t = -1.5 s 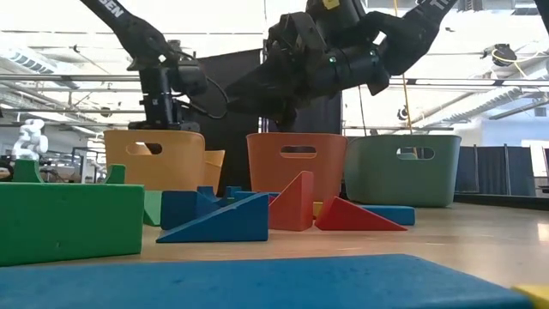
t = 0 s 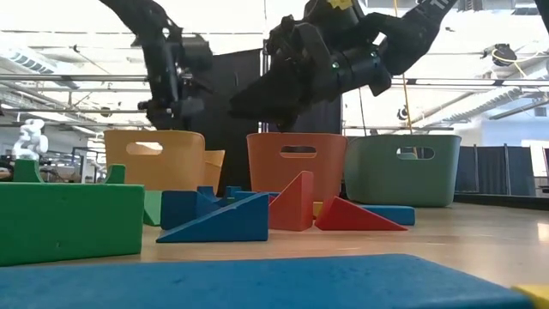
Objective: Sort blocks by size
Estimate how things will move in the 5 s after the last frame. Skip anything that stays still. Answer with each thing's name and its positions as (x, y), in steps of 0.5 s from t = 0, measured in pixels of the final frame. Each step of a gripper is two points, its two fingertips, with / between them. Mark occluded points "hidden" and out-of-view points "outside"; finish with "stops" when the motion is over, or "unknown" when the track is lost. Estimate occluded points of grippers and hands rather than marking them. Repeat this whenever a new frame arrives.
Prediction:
green arch block: (69, 185) (69, 185) (69, 185) (69, 185) (69, 185) (69, 185) (75, 184) (93, 181) (110, 179) (133, 169) (160, 155)
robot's left gripper: (169, 141)/(183, 145) (177, 101)/(187, 95) (160, 96)/(164, 87) (138, 72)/(133, 55) (113, 85)/(94, 69) (77, 111)/(31, 91) (81, 155)/(27, 162) (100, 168)/(53, 181) (107, 168)/(66, 181) (107, 156)/(76, 167) (134, 110)/(128, 99)
robot's right gripper: (229, 103)/(228, 114) (203, 123)/(202, 132) (165, 164)/(164, 164) (132, 156)/(132, 158) (124, 141)/(123, 143) (112, 114)/(114, 123) (113, 155)/(117, 159) (109, 174)/(111, 175) (116, 183)/(116, 183) (136, 155)/(135, 158) (176, 143)/(176, 140)

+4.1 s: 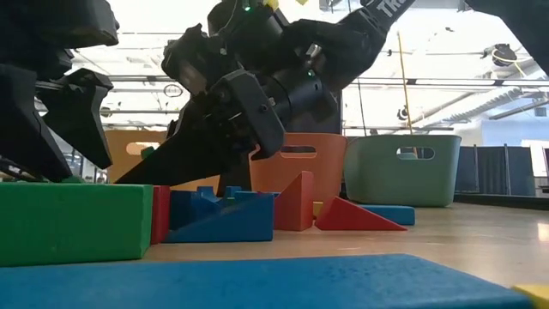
green arch block: (112, 180) (138, 166) (169, 148) (207, 94) (240, 67) (243, 52) (242, 35) (258, 21) (218, 60) (189, 108) hidden
robot's left gripper: (106, 169)/(65, 182) (112, 143)/(85, 149) (139, 113)/(142, 99) (171, 97)/(184, 63) (232, 59)/(243, 11) (247, 67)/(256, 12) (254, 51)/(258, 8) (256, 32)/(258, 8) (217, 61)/(222, 48) (176, 109)/(183, 106) (163, 151)/(171, 152)
robot's right gripper: (120, 185)/(119, 185) (142, 151)/(141, 153) (184, 138)/(184, 134) (220, 102)/(223, 95) (257, 71)/(259, 66) (253, 51)/(256, 46) (252, 45)/(255, 40) (253, 50)/(258, 42) (256, 60)/(266, 55) (248, 56)/(258, 57) (248, 59)/(257, 60)

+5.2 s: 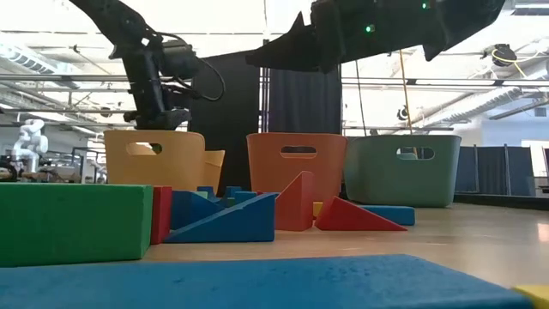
plain wooden arch block: hidden hidden hidden hidden hidden hidden hidden hidden hidden (97, 174) (103, 147)
robot's left gripper: (163, 154)/(169, 156) (167, 152)/(173, 155) (185, 122)/(194, 122) (176, 80)/(183, 73) (156, 78)/(161, 68) (147, 83)/(152, 73) (154, 71)/(159, 59) (154, 71)/(160, 59) (156, 69)/(162, 56) (157, 49)/(161, 34) (155, 43)/(157, 26)
robot's right gripper: (246, 62)/(253, 63) (238, 79)/(246, 81) (224, 86)/(230, 91) (159, 123)/(172, 125) (116, 159)/(139, 160) (102, 162)/(140, 171) (97, 182)/(137, 185) (97, 190)/(135, 193) (108, 194)/(124, 195) (111, 192)/(125, 192) (121, 134)/(132, 137)

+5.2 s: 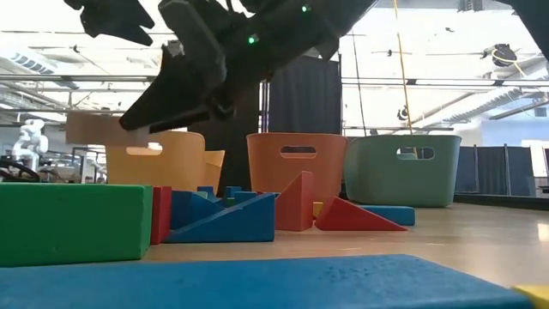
plain wooden arch block: (107, 130) (158, 107) (208, 85) (217, 74) (216, 66) (212, 52) (205, 65) (198, 78) (188, 101) (178, 123) hidden
robot's left gripper: (153, 43)/(154, 27) (153, 57)/(150, 45) (184, 62)/(170, 63) (207, 61)/(191, 75) (211, 54)/(195, 71) (212, 49)/(198, 65) (212, 45)/(205, 54) (195, 51)/(195, 55) (174, 85)/(179, 88) (165, 131)/(172, 131) (153, 158)/(160, 160)
robot's right gripper: (128, 120)/(138, 124) (196, 82)/(202, 88) (235, 76)/(236, 86) (237, 67)/(236, 80) (235, 54)/(234, 70) (231, 41)/(230, 59) (229, 39)/(228, 62) (228, 64)/(238, 88) (234, 78)/(243, 98) (242, 94)/(250, 112) (245, 99)/(253, 116)

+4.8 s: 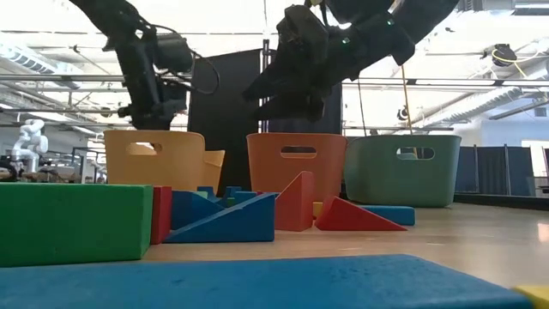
robot's left gripper: (158, 149)/(165, 150) (150, 160)/(163, 163) (169, 112)/(181, 110) (158, 69)/(154, 50) (114, 95)/(89, 72) (85, 142)/(40, 134) (64, 182)/(19, 188) (53, 200)/(15, 206) (48, 200)/(23, 204) (51, 197)/(27, 201) (82, 176)/(65, 178)

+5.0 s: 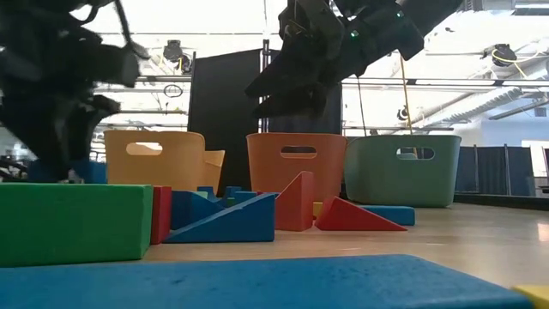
blue arch block: (68, 175) (115, 108) (162, 84) hidden hidden hidden hidden hidden hidden hidden hidden
robot's left gripper: (82, 176)/(65, 178) (126, 113)/(118, 110) (164, 86)/(168, 85) (161, 100)/(169, 102) (166, 133)/(175, 136) (169, 159)/(176, 161) (169, 166)/(177, 169) (169, 166)/(177, 169) (169, 167)/(177, 169) (173, 158)/(184, 160) (176, 107)/(182, 99)
robot's right gripper: (246, 94)/(252, 112) (248, 98)/(254, 116) (249, 99)/(255, 116) (249, 100)/(255, 117) (249, 100)/(255, 117) (250, 100)/(255, 117) (251, 102)/(256, 118) (253, 107)/(258, 121) (255, 113)/(261, 125) (256, 114)/(261, 125) (254, 133)/(258, 142)

